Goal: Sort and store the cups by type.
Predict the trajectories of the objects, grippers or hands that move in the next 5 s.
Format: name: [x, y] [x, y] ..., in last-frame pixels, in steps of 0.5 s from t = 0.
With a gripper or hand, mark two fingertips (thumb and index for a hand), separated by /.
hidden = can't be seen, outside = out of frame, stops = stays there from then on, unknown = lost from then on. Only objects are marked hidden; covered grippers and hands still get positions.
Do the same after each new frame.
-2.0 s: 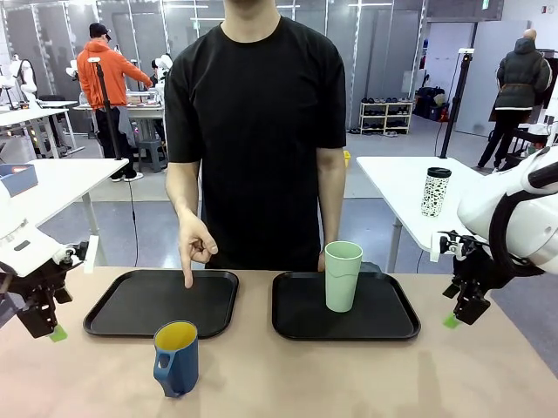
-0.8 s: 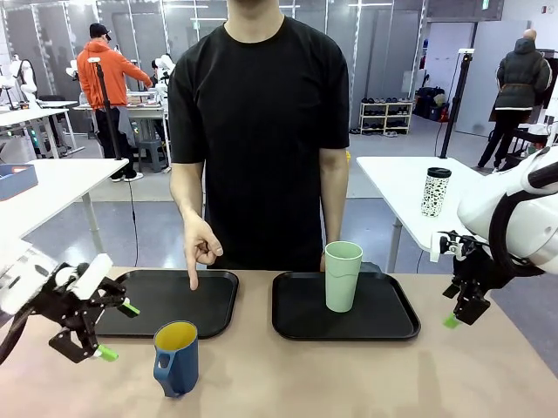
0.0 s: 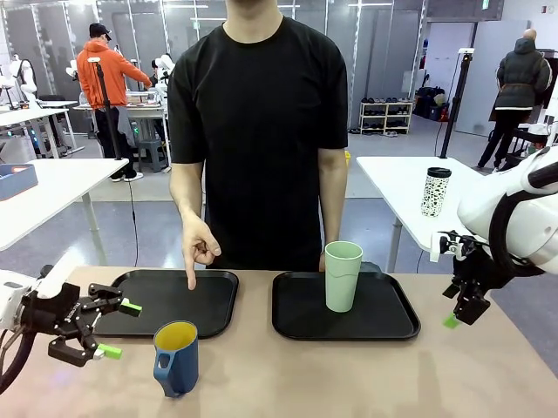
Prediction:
blue mug with yellow interior: [176, 359] [176, 359] [176, 359] [176, 359] [176, 359] [176, 359] [176, 359] [177, 358] [178, 357] [179, 353] [169, 338]
hand on the left: [217, 253]/[192, 288] [218, 253]/[193, 288] [219, 253]/[193, 288] [220, 255]/[194, 290] [221, 256]/[195, 291] [221, 256]/[195, 292] [221, 256]/[195, 291] [221, 255]/[195, 291] [221, 254]/[195, 290] [221, 253]/[198, 283] [213, 250]/[205, 258]
robot's left gripper: [121, 357]/[140, 316] [121, 360]/[141, 319] [122, 362]/[141, 324] [132, 365]/[151, 329] [146, 364]/[164, 328] [156, 367]/[175, 332] [163, 370]/[182, 335] [171, 370]/[192, 336] [181, 368]/[201, 336] [190, 362]/[201, 344] [177, 356]/[195, 327]

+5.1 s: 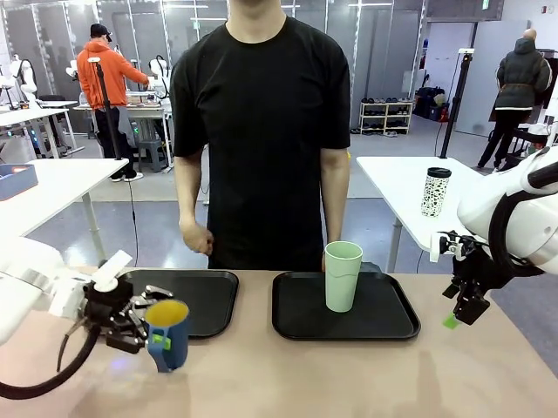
blue mug with yellow interior: [167, 335] [144, 290] [146, 264] [153, 266] [158, 268] [159, 272] [160, 277] [160, 279] [163, 279] [161, 282] [159, 282]
hand on the left: [211, 249]/[207, 253] [207, 276]/[202, 287] [205, 276]/[201, 287] [204, 276]/[200, 287] [205, 277]/[200, 288] [206, 277]/[201, 288] [208, 277]/[203, 289] [210, 278]/[206, 289] [214, 276]/[210, 287] [222, 275]/[216, 286] [229, 274]/[223, 286]
hand on the right: [323, 274]/[328, 288] [318, 275]/[324, 289] [317, 275]/[323, 289] [317, 274]/[323, 288] [318, 274]/[324, 288] [319, 274]/[325, 288] [321, 274]/[327, 288] [324, 275]/[330, 289] [329, 276]/[334, 290] [339, 278]/[344, 292] [350, 280]/[356, 293]
robot's left gripper: [172, 347]/[189, 318] [150, 297]/[162, 270] [156, 270]/[162, 245] [163, 271]/[166, 249] [168, 272]/[170, 251] [169, 278]/[171, 259] [169, 278]/[171, 259] [171, 282]/[172, 263] [172, 283]/[173, 262] [168, 286]/[170, 263] [162, 291]/[164, 268]

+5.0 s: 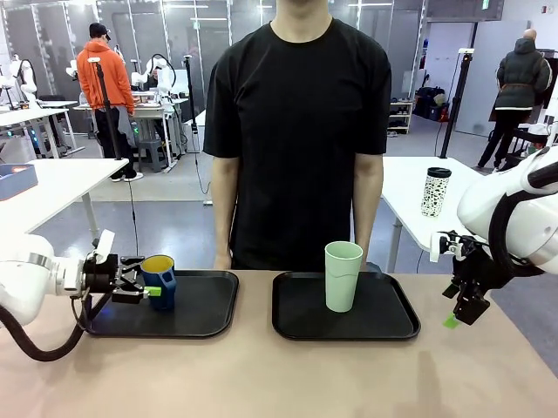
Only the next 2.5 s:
hand on the left: [229, 274]/[223, 286] [223, 275]/[218, 286] [217, 275]/[213, 286] [215, 276]/[210, 287] stops
hand on the right: [350, 280]/[356, 293] [343, 279]/[348, 293] [335, 278]/[341, 292] [331, 277]/[337, 291] [327, 276]/[333, 290] [325, 276]/[331, 290]
robot's left gripper: [162, 291]/[164, 268] [149, 294]/[150, 271] [134, 289]/[133, 267] [117, 292]/[115, 270] [107, 298]/[104, 275] [108, 297]/[105, 275]

